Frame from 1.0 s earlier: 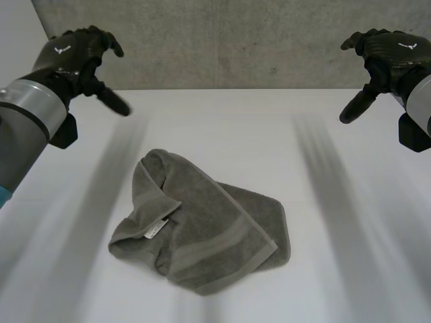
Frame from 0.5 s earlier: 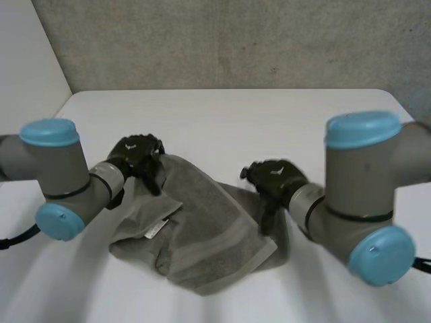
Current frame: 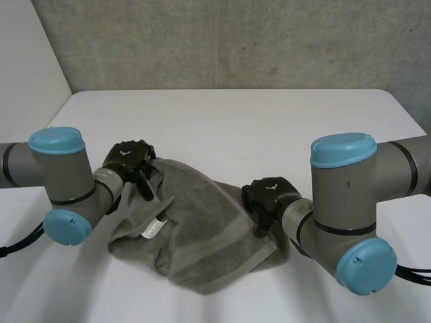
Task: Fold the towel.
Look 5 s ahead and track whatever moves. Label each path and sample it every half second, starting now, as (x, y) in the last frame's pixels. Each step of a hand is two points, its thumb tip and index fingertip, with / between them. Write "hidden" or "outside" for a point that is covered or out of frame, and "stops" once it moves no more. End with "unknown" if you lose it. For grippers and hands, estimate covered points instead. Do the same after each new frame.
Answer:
grey towel: (197, 228) (197, 228) (209, 173) (219, 146) (223, 173) (224, 198) (225, 199) (225, 200) (224, 201) (223, 194) (227, 151)
left robot hand: (150, 198)/(154, 159) (143, 190)/(148, 149) (131, 104)/(136, 85) (129, 80)/(134, 73) (136, 143)/(142, 132) (135, 178)/(142, 162) (135, 183)/(142, 168) (134, 188)/(142, 174) (134, 190)/(141, 177) (132, 180)/(136, 166) (114, 117)/(118, 105)
right robot hand: (259, 235)/(247, 209) (254, 243)/(238, 190) (280, 138)/(261, 105) (297, 112)/(278, 93) (298, 186)/(281, 173) (299, 217)/(280, 204) (306, 219)/(288, 206) (312, 222)/(295, 208) (312, 222)/(295, 207) (304, 205)/(290, 189) (317, 116)/(304, 100)

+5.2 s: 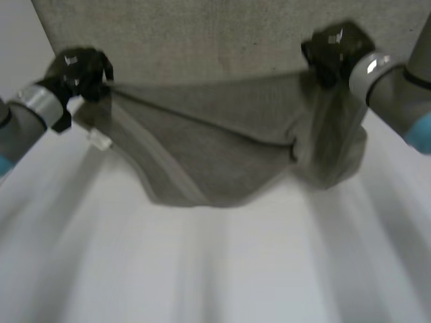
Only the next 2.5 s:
grey towel: (229, 135) (215, 145) (215, 157) (224, 140) (224, 48) (217, 135)
left robot hand: (107, 92)/(110, 81) (109, 138)/(113, 125) (101, 134)/(105, 120) (89, 105)/(94, 90) outside (123, 145)/(127, 132)
right robot hand: (322, 81)/(309, 64) (311, 141)/(297, 126) (315, 152)/(299, 137) (326, 135)/(308, 118) outside (308, 149)/(297, 135)

